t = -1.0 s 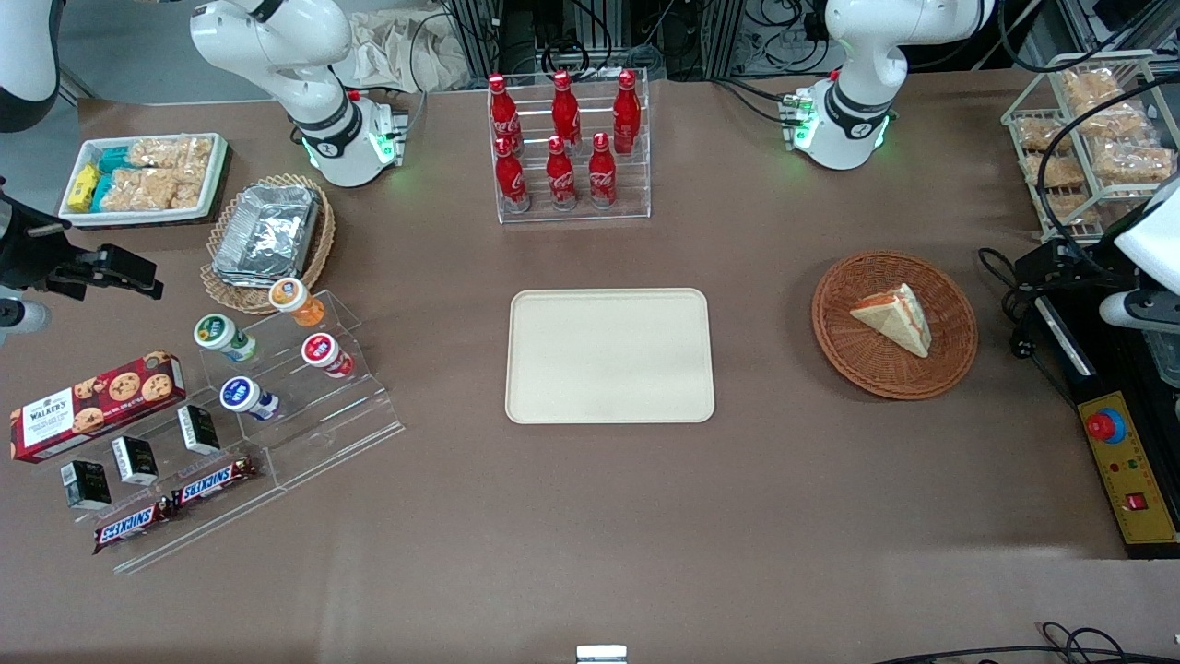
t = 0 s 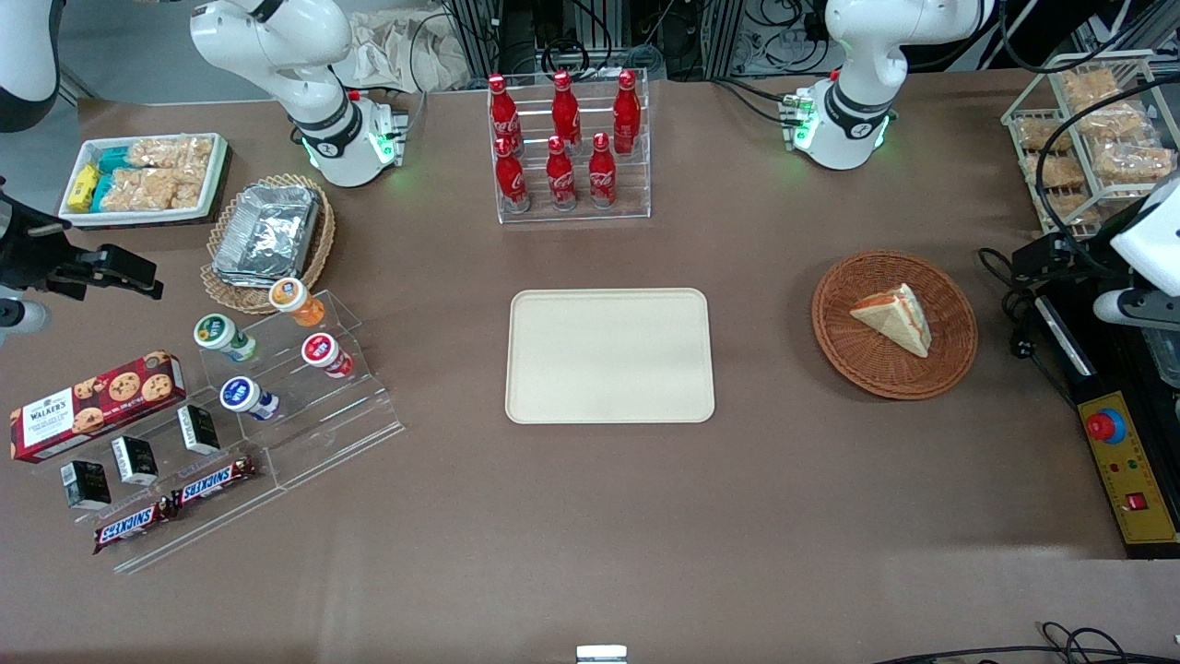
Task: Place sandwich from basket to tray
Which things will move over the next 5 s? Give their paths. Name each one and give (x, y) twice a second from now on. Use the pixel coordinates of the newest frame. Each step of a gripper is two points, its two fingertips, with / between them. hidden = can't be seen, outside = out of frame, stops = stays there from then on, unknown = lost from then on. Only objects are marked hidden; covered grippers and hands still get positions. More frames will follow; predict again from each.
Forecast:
triangular sandwich: (896, 319) (896, 319) (896, 319) (896, 319) (896, 319) (896, 320) (896, 321) (887, 317) (868, 310) (776, 324) hidden
gripper: (1016, 283)/(1094, 291) (995, 265)/(1066, 264) (949, 281)/(1004, 260) (924, 301)/(961, 267) (895, 317)/(922, 279) (880, 328)/(903, 290) (881, 329)/(893, 307) (892, 317)/(902, 301) (880, 300)/(895, 284) (752, 298)/(772, 288) (701, 325)/(715, 322)

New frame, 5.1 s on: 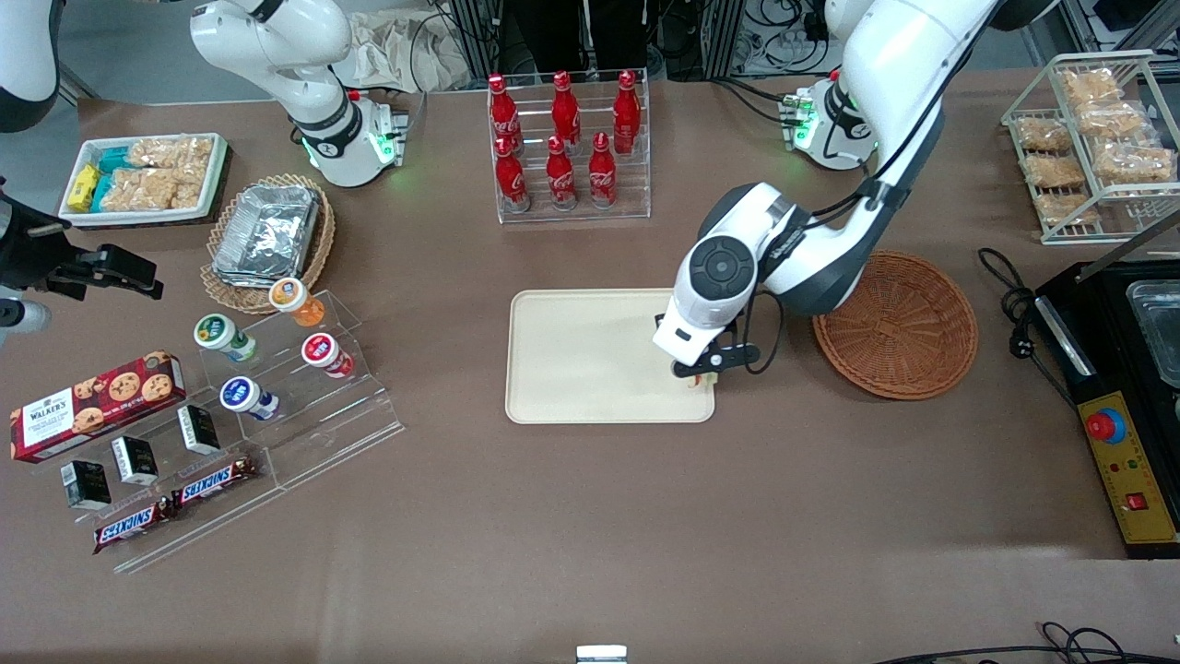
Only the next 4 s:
gripper: (689, 330)/(703, 327) (679, 336)/(694, 334) (675, 337)/(697, 333) (663, 342)/(711, 333) (707, 331)/(762, 317) (823, 324)/(888, 317) (942, 306)/(1013, 310) (1012, 284)/(1091, 292) (1023, 279)/(1105, 287)

